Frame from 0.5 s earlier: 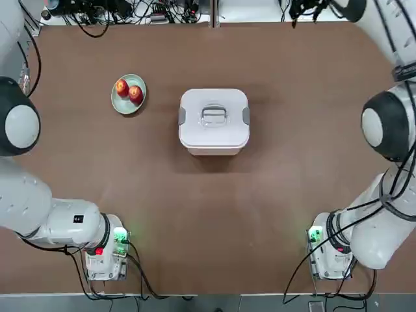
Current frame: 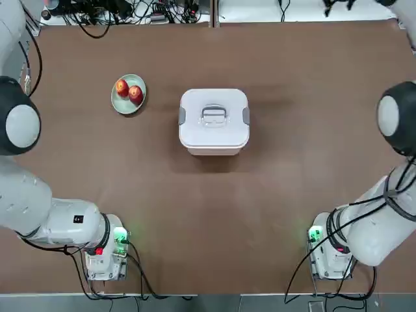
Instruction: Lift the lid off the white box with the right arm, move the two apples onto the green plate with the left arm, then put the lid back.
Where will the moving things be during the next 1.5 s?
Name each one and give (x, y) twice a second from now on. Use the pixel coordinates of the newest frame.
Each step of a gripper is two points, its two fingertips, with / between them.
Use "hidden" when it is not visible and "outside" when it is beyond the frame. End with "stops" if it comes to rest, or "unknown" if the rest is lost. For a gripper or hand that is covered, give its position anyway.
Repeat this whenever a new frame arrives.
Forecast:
right black gripper: (326, 16)/(349, 10) (348, 15)/(370, 9) (354, 16)/(376, 9) (351, 18)/(374, 10)

